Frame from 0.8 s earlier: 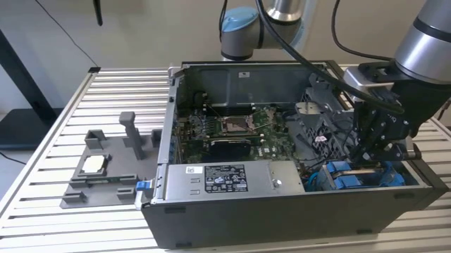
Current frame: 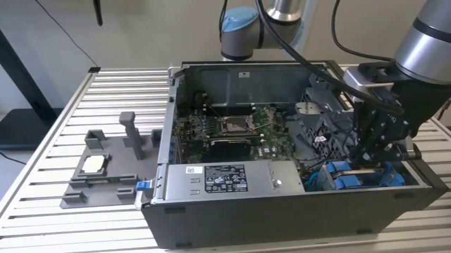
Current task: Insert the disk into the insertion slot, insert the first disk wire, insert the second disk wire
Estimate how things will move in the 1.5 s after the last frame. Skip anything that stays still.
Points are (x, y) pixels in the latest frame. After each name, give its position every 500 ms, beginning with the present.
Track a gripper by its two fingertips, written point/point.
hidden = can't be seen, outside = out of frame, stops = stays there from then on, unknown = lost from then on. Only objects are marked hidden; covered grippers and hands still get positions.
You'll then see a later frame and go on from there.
gripper: (356, 157)/(357, 160) (354, 156)/(358, 162) (356, 153)/(360, 159) (359, 148)/(363, 155)

